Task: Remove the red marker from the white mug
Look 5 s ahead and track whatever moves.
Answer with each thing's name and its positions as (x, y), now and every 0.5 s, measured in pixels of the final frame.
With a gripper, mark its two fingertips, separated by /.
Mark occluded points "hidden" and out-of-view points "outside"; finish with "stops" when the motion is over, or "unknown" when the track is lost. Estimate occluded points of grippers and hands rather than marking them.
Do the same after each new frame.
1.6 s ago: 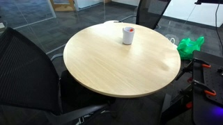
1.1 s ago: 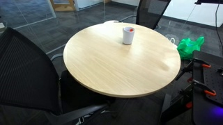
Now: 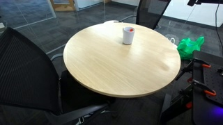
gripper: outside/(190, 5) outside/(168, 4) (180, 0)/(165, 5) (166, 10)/(151, 10) (154, 15)/(139, 13) (147, 14)/(134, 10) (147, 14)/(134, 11) (148, 18)/(137, 14) (146, 22)/(135, 18) (144, 22)/(135, 18) (142, 23)/(135, 20)

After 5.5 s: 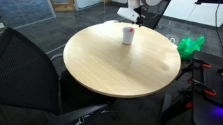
red marker: (129, 36) (129, 36) (129, 36) (129, 36) (129, 36) (129, 36) (129, 36) (129, 36) (129, 36) (128, 35) (126, 31)
gripper: (140, 26)/(133, 23) (137, 28)/(131, 25) (135, 29)/(129, 26) (134, 29)/(128, 27) (133, 30)/(129, 28) (134, 30)/(129, 28) (134, 31)/(130, 29) (133, 32)/(130, 30) (132, 32)/(130, 31) (131, 31)/(129, 30) (129, 27)/(127, 26)

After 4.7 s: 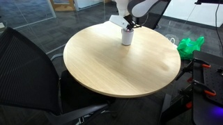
red marker: (127, 34) (125, 29) (123, 22) (120, 20) (114, 26) (109, 39) (110, 54) (112, 64) (113, 69) stops
gripper: (130, 29)/(128, 29) (129, 24)/(127, 23) (128, 16)/(125, 15) (125, 13)/(123, 12) (119, 19)/(116, 17) (112, 31)/(109, 30) (112, 47)/(109, 47) (115, 58)/(112, 58) (116, 63)/(113, 63) (119, 62)/(109, 62) (118, 61)/(104, 60)

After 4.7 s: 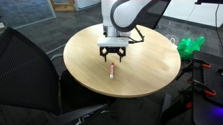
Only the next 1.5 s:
gripper: (120, 61)/(107, 61) (118, 59)/(104, 59) (117, 55)/(103, 54) (118, 54)/(104, 53)

